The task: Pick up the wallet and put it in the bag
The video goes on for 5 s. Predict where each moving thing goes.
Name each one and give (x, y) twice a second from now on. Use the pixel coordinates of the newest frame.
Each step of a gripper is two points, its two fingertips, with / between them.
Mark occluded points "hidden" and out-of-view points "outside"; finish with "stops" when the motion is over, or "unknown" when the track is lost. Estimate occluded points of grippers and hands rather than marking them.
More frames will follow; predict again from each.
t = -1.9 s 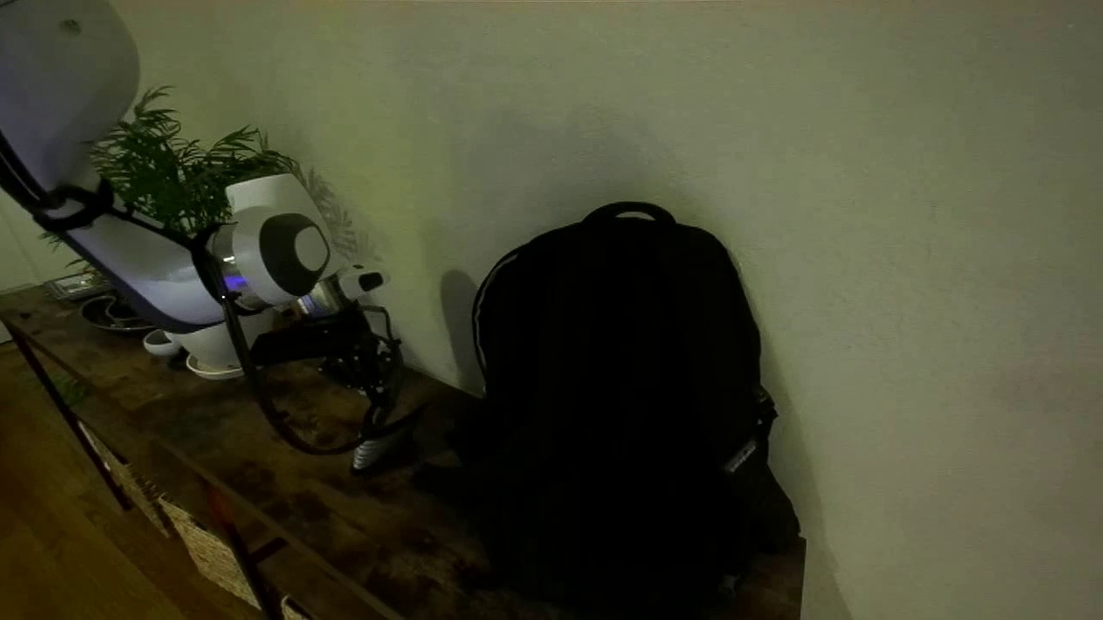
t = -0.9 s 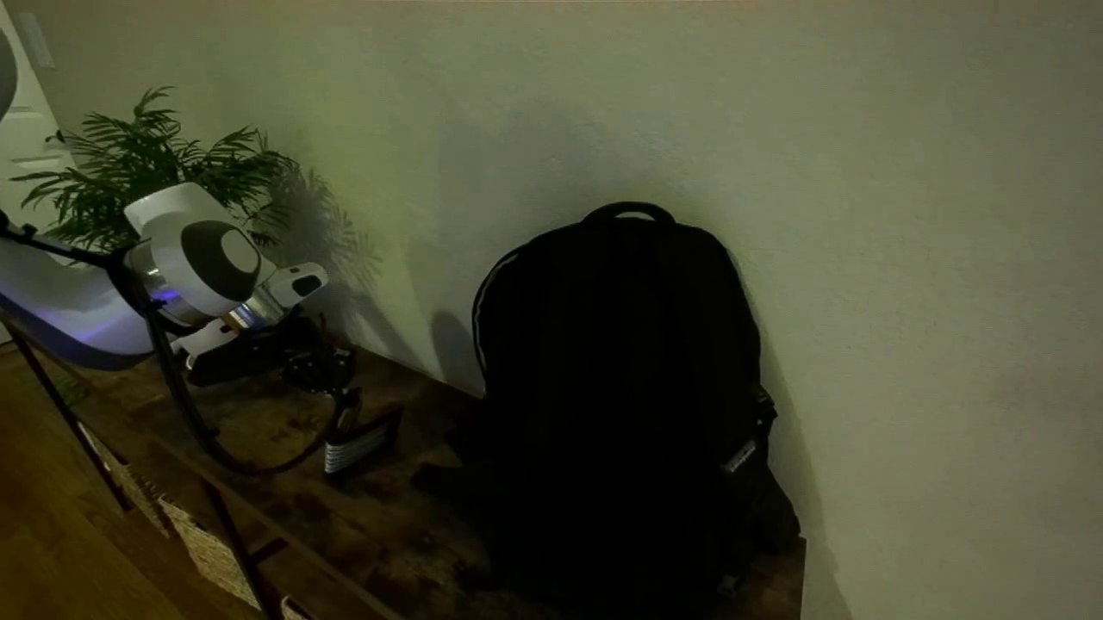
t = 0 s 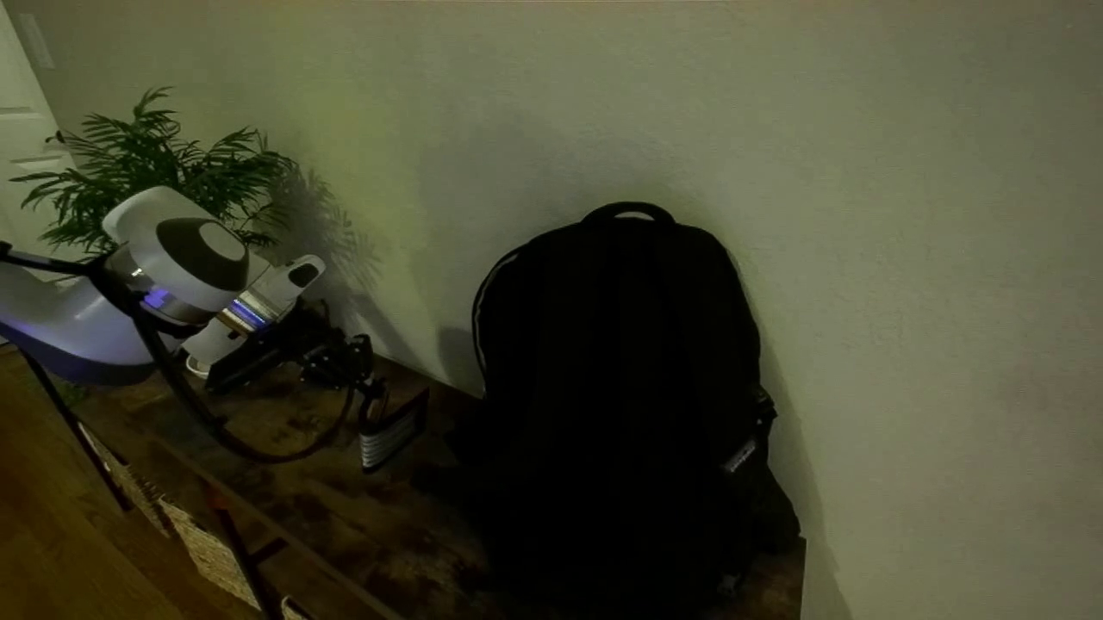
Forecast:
black wallet with cards: (393, 429) (387, 445) (383, 456) stops
gripper: (378, 392)/(376, 393) (369, 419)/(368, 420) (386, 404)/(369, 410) (393, 378)/(360, 387) (396, 358)/(353, 363) (407, 384)/(358, 379) (396, 413)/(348, 400) (393, 432)/(345, 415) (397, 439)/(348, 423) (406, 442)/(357, 427) (407, 454)/(359, 438)

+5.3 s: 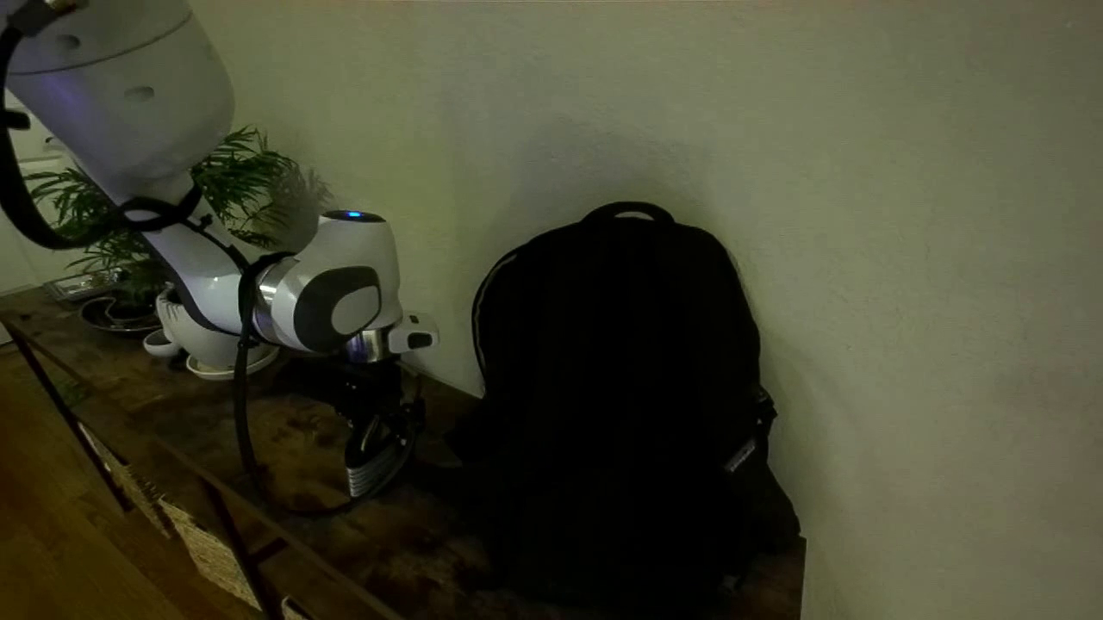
black wallet with cards: (381, 456) (377, 454) (364, 448) (357, 423) (372, 371) (388, 319) (403, 299) (419, 295) (434, 292) (451, 291) (470, 288)
gripper: (403, 453)/(364, 440) (394, 445)/(379, 440) (381, 444)/(372, 441) (367, 413)/(357, 410) (373, 356)/(364, 354) (408, 303)/(400, 302) (440, 282)/(435, 282) (454, 282)/(451, 282) (463, 292)/(461, 291) (482, 289)/(480, 287) (500, 287)/(497, 285)

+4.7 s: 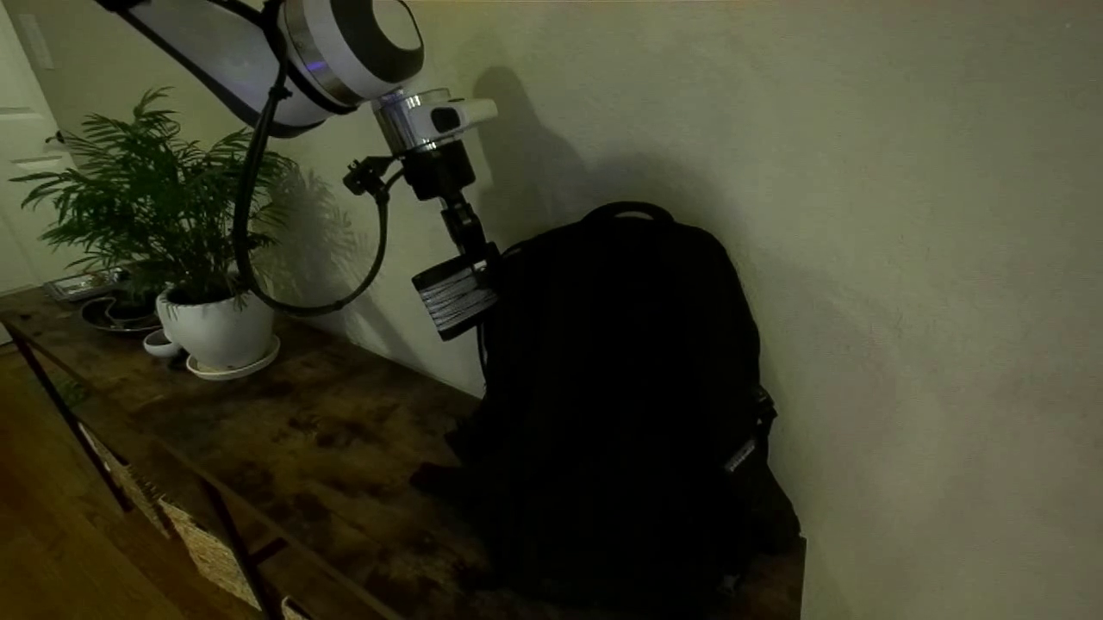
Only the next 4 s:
black wallet with cards: (458, 291) (481, 286) (503, 281) (525, 287) hidden hidden hidden hidden hidden
gripper: (490, 287)/(488, 284) (511, 284)/(508, 282) (539, 275)/(536, 274) (560, 286)/(556, 285) (569, 292)/(559, 292) (559, 280)/(539, 281) (526, 266)/(501, 266) (498, 261)/(462, 260) (442, 279)/(394, 275)

